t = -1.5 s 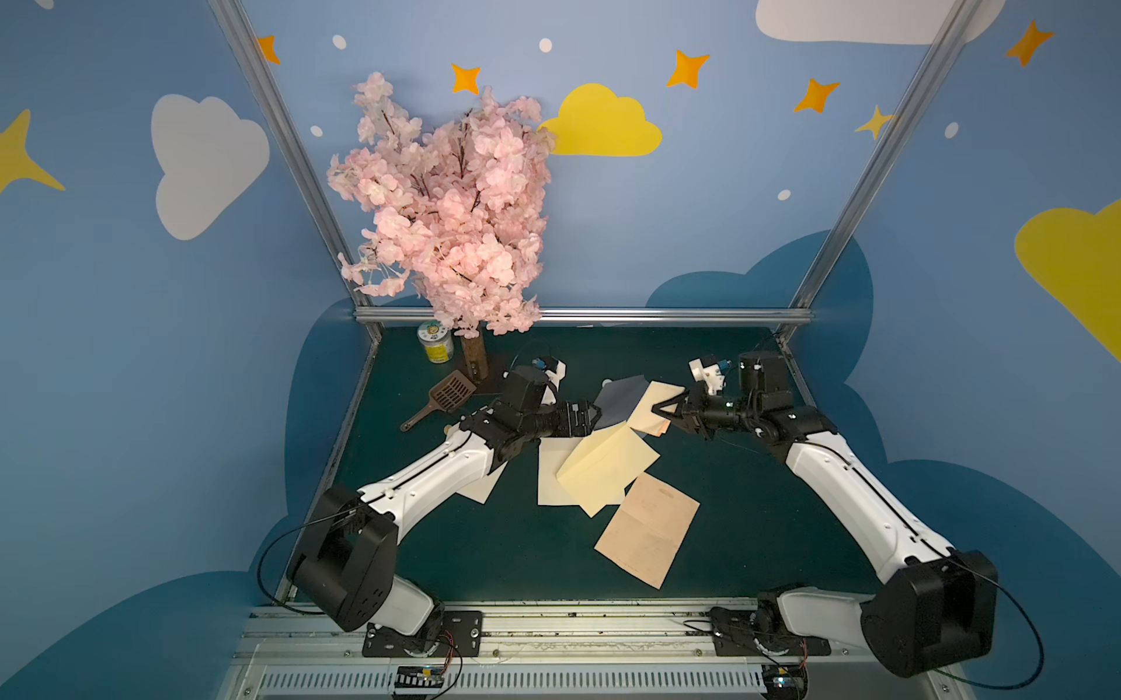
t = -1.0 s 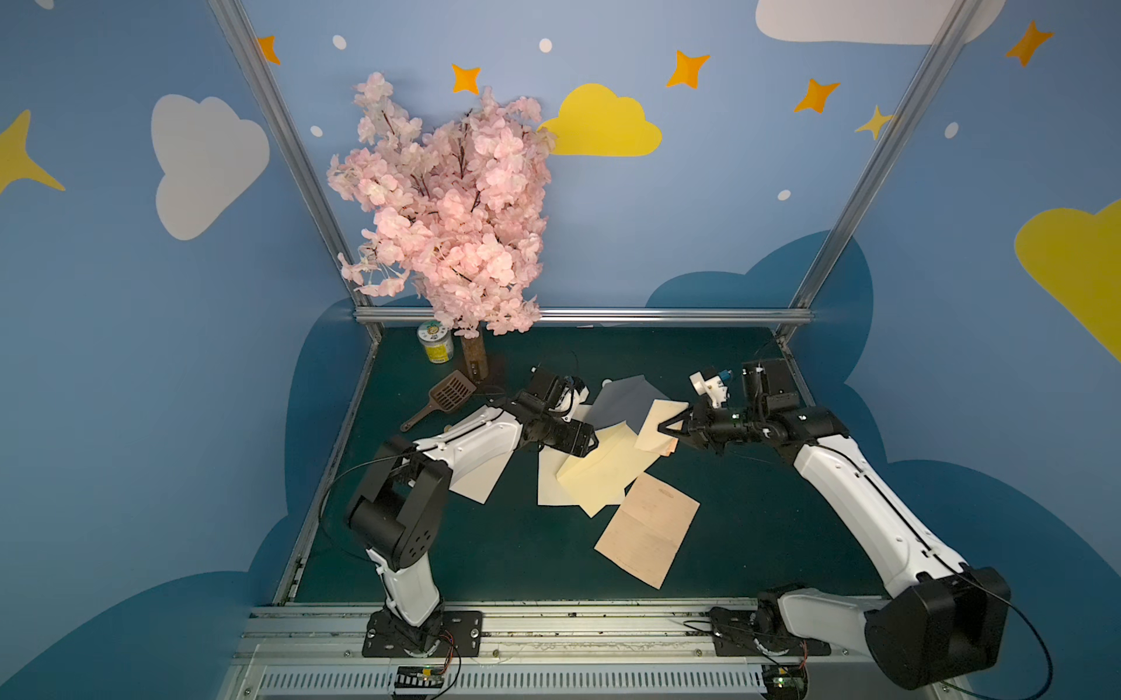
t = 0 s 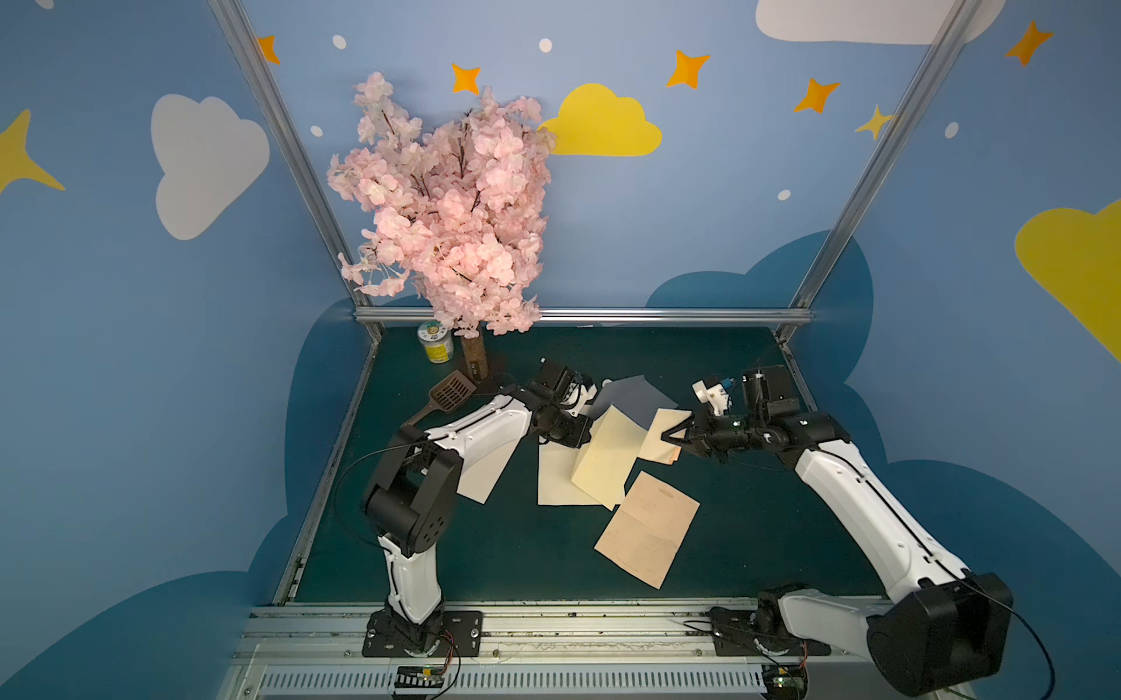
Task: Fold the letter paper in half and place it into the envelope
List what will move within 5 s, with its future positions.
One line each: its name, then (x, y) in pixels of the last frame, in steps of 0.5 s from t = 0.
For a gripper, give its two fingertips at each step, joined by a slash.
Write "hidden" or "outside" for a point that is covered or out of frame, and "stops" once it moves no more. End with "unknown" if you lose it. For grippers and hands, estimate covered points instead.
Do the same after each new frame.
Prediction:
yellow envelope with seal: (608, 457) (603, 453) (598, 450) (592, 451) (587, 453) (585, 452) (581, 452) (580, 453) (582, 455) (584, 451) (586, 447)
cream folded letter: (664, 436) (640, 437) (616, 437) (607, 437) (601, 439) (598, 439) (599, 441) (595, 446) (592, 448) hidden hidden
robot's right gripper: (664, 436)/(664, 436) (645, 445)/(645, 445) (616, 438)/(616, 438) (606, 433)/(606, 433) (600, 435)/(600, 435) (594, 441)/(594, 441) (591, 448)/(591, 448) (592, 454)/(592, 454) (589, 449)/(589, 449) (593, 438)/(597, 441) (600, 436)/(613, 442)

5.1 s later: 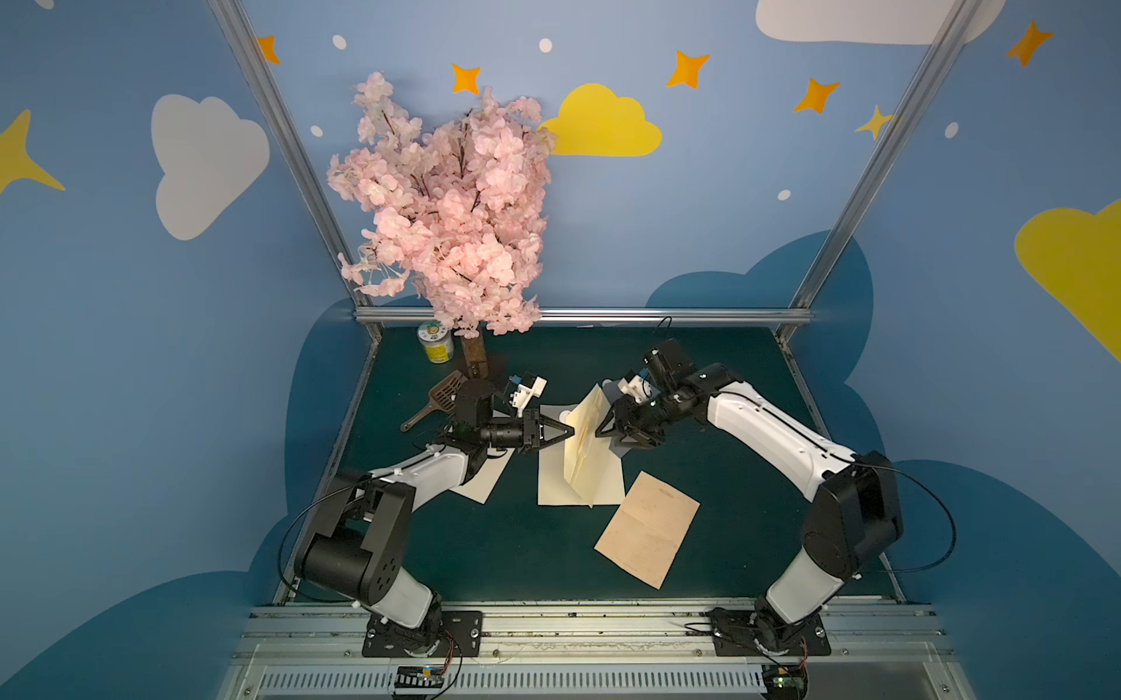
yellow envelope with seal: (587, 446) (583, 447) (580, 447) (576, 448) (577, 454) (580, 469) stops
robot's left gripper: (573, 432)/(573, 432) (573, 434)/(573, 434) (573, 431)/(573, 431) (574, 432)/(574, 432) (568, 434)/(568, 434) (555, 462)/(556, 462) (544, 461)/(556, 454) (528, 476)/(528, 476) (543, 481)/(543, 481) (576, 475)/(576, 475) (584, 477)/(584, 477)
robot's right gripper: (597, 433)/(614, 442) (587, 431)/(611, 442) (585, 434)/(610, 443) (586, 438)/(613, 447) (588, 436)/(615, 445) (597, 450)/(625, 459) (601, 456)/(609, 458) (598, 461)/(598, 461) (604, 473)/(604, 473) (604, 472)/(604, 472) (597, 466)/(597, 466)

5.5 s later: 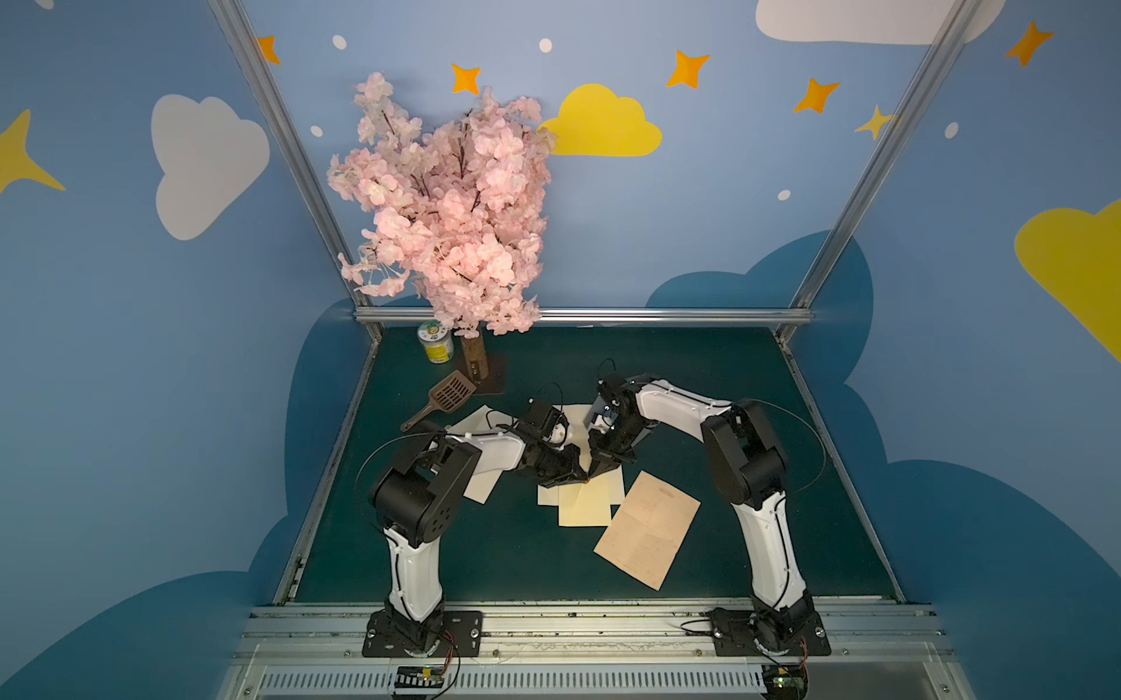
robot's left gripper: (586, 479)/(586, 479) (582, 488)/(582, 488) (581, 491)/(581, 491) (581, 491)/(581, 491) (580, 490)/(580, 490) (565, 484)/(567, 483) (561, 479)/(597, 481) (594, 520)/(631, 533) (602, 550)/(644, 554) (627, 545)/(667, 541) (631, 540)/(669, 531)
robot's right gripper: (590, 476)/(590, 476) (589, 478)/(589, 478) (588, 475)/(588, 475) (588, 475)/(588, 475) (588, 481)/(588, 481) (600, 485)/(603, 485) (628, 480)/(664, 486) (661, 502)/(699, 513) (675, 500)/(712, 515) (683, 492)/(720, 510) (681, 490)/(710, 509)

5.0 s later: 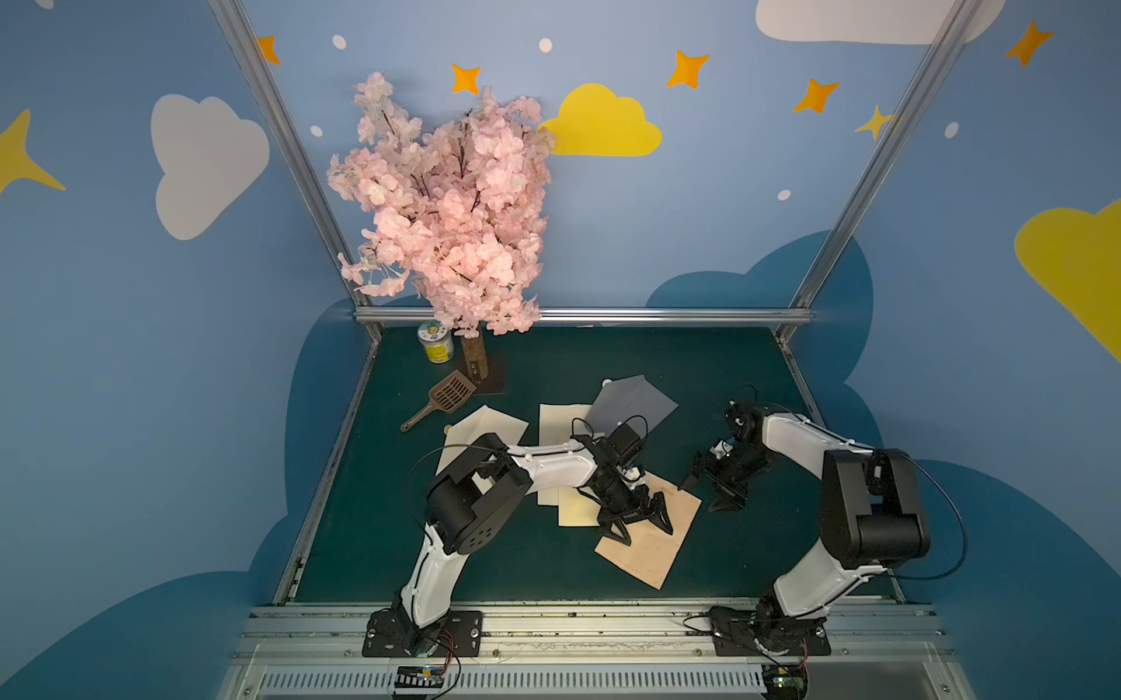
tan letter paper: (648, 528) (647, 527) (647, 518) (653, 488) (660, 458) (657, 472) (659, 476) (660, 476) (660, 475) (666, 468) (672, 460)
robot's left gripper: (631, 540)/(669, 531) (631, 536)/(667, 528) (631, 535)/(667, 527) (604, 482)/(643, 478) (599, 481)/(638, 477) (605, 479)/(643, 470) (614, 491)/(652, 480) (620, 518)/(650, 499) (637, 515)/(654, 501) (643, 509)/(646, 507) (656, 487)/(656, 487)
robot's right gripper: (680, 489)/(707, 508) (677, 494)/(691, 507) (682, 497)/(682, 497) (692, 463)/(692, 463) (701, 447)/(701, 447) (695, 452)/(704, 475) (699, 457)/(726, 482) (698, 450)/(728, 472) stops

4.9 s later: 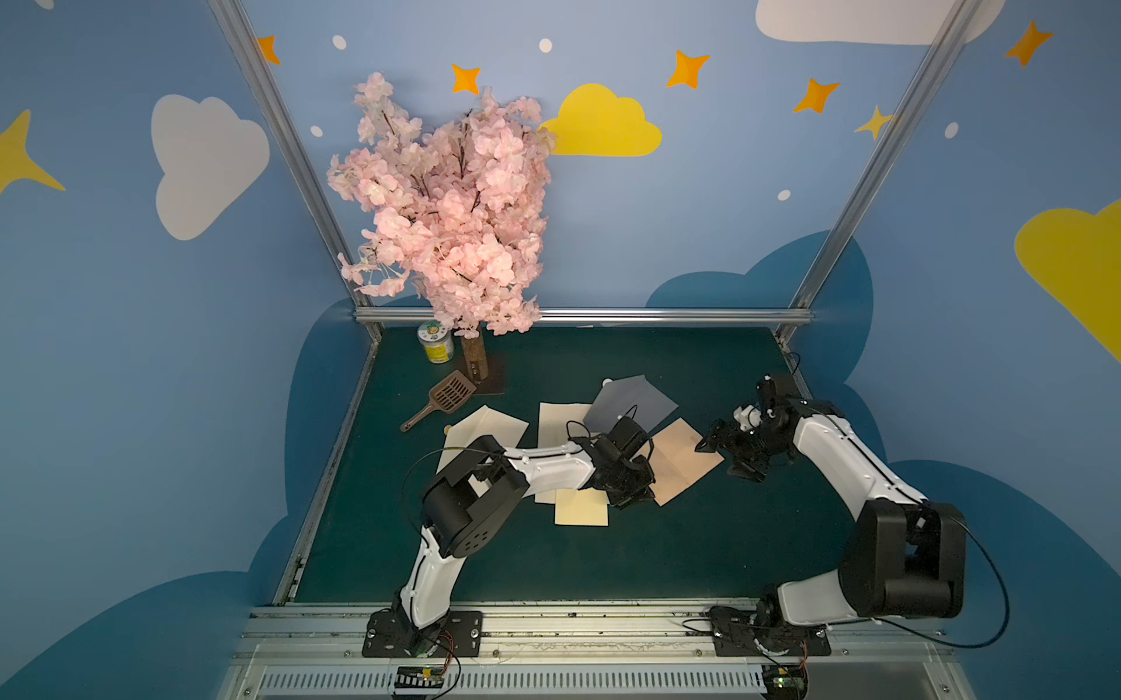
robot's left gripper: (654, 494)/(654, 494) (639, 475)/(639, 475) (610, 478)/(610, 478) (602, 472)/(607, 473) (592, 456)/(592, 456) (598, 456)/(599, 456) (631, 456)/(632, 456) (599, 464)/(599, 464) (598, 462)/(598, 462) (612, 465)/(612, 465) (638, 462)/(638, 462)
robot's right gripper: (699, 448)/(728, 469) (694, 443)/(723, 462) (692, 456)/(692, 456) (688, 465)/(688, 465) (687, 466)/(687, 466) (684, 468)/(684, 468) (681, 469)/(681, 469) (680, 470)/(680, 470) (678, 471)/(678, 471) stops

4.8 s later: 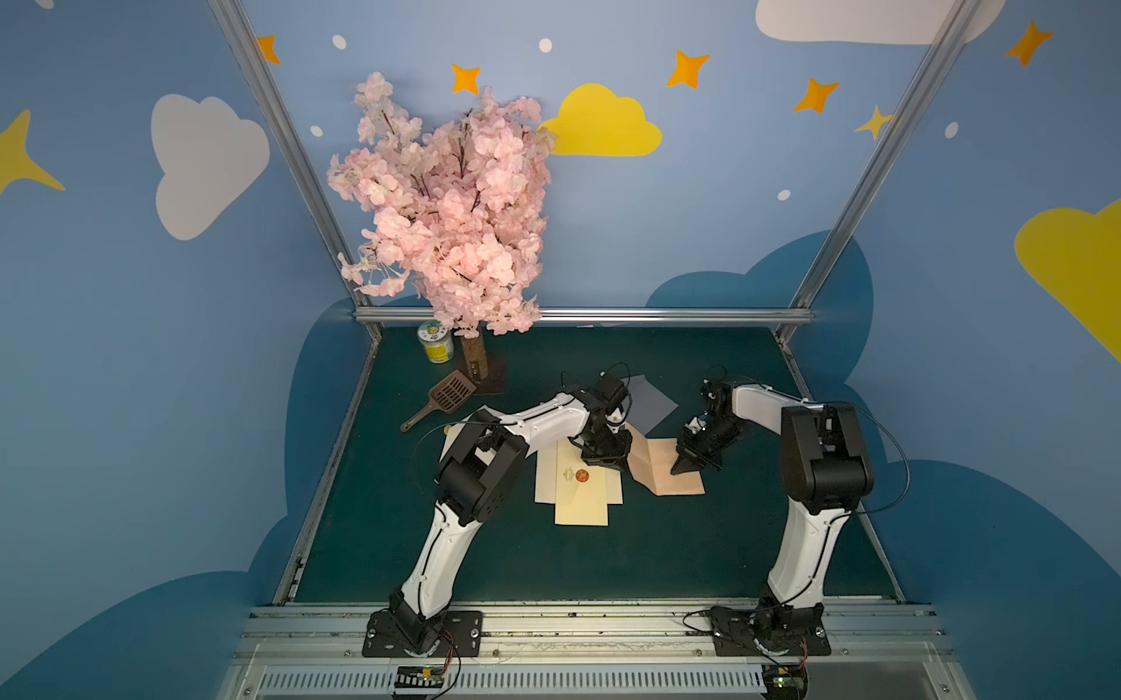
robot's left gripper: (625, 467)/(625, 467) (658, 449)/(658, 449) (662, 458)/(662, 458) (658, 467)/(658, 467) (643, 465)/(653, 465) (630, 458)/(660, 454) (644, 453)/(670, 448) (655, 458)/(672, 452) (662, 458)/(670, 455) (654, 457)/(654, 456) (636, 449)/(636, 449)
robot's right gripper: (673, 473)/(673, 473) (672, 471)/(672, 471) (702, 473)/(702, 473) (701, 469)/(701, 469) (695, 469)/(695, 469) (695, 469)/(695, 469) (695, 469)/(695, 469) (694, 469)/(694, 469) (694, 469)/(694, 469) (692, 463)/(692, 463) (675, 447)/(698, 463)

